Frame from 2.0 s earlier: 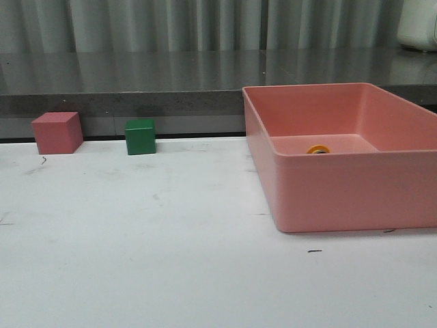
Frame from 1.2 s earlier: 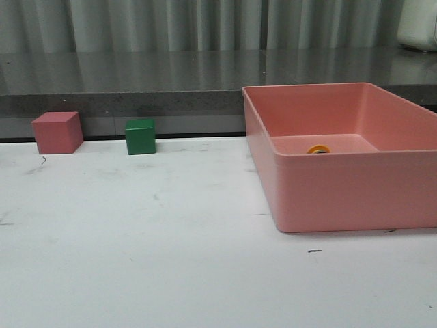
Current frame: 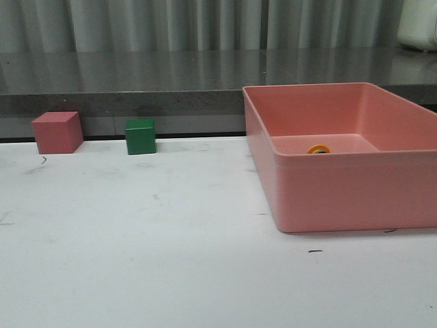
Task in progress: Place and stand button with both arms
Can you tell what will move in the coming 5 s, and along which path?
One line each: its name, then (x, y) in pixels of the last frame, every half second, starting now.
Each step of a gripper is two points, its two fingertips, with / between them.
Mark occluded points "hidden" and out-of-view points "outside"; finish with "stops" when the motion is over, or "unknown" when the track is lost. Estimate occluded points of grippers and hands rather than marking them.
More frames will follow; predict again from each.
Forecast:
yellow-capped push button: (326, 169) (326, 169) (326, 169) (326, 169) (326, 169) (326, 169) (327, 163) (324, 120) (242, 81) (166, 116) (139, 165)
robot's right gripper: outside outside (376, 35)/(430, 38) (326, 108)/(378, 105) (311, 150)/(357, 150) (312, 172)/(349, 170) (318, 180)/(343, 179) (324, 141)/(350, 139) (221, 81)/(251, 81) (148, 121)/(180, 120) (121, 182)/(152, 181)

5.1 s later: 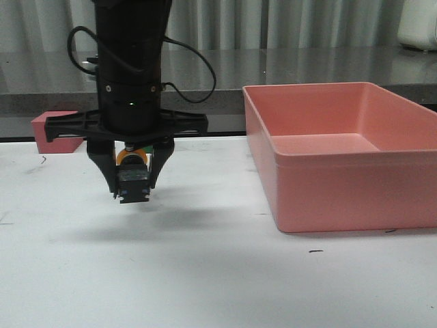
yellow-capped push button: (132, 176) (120, 180) (120, 192) (121, 200) stops
robot's right gripper: (117, 186)/(148, 185) (107, 186)/(138, 187) (105, 209)/(134, 210) (95, 201)/(140, 202) (82, 64)/(134, 61) outside outside outside outside stops

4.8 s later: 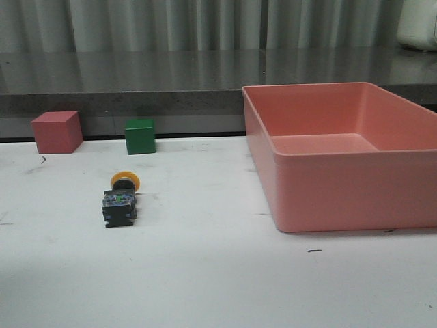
yellow-capped push button: (121, 200) (121, 200) (121, 200) (121, 200) (121, 200) (121, 200) (120, 200) (121, 199) (121, 161) (104, 116) (73, 111)
robot's left gripper: outside (7, 108)/(52, 104) (71, 129)/(113, 130) (93, 144)/(135, 141) (96, 180)/(138, 177) (102, 195)/(142, 192) (111, 202)/(138, 200) (113, 202)/(138, 200) (116, 157)/(141, 155) (105, 106)/(130, 105) (69, 98)/(93, 95)

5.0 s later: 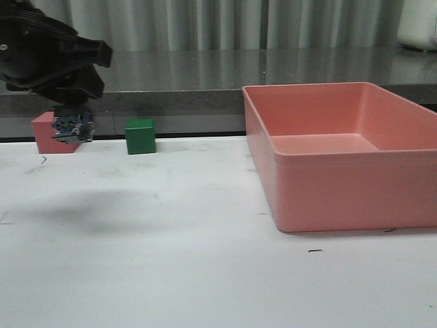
yellow-capped push button: (73, 111) (71, 121) (70, 141) (69, 163) (68, 184) (78, 180) (84, 179) stops
robot's left gripper: (72, 98)/(97, 95) (71, 101)/(94, 99) (38, 113)/(63, 113) (49, 180)/(72, 181) (67, 167)/(89, 168) (79, 161)/(100, 162) (86, 163)/(107, 164) (78, 170)/(111, 173) (49, 112)/(86, 113) outside outside

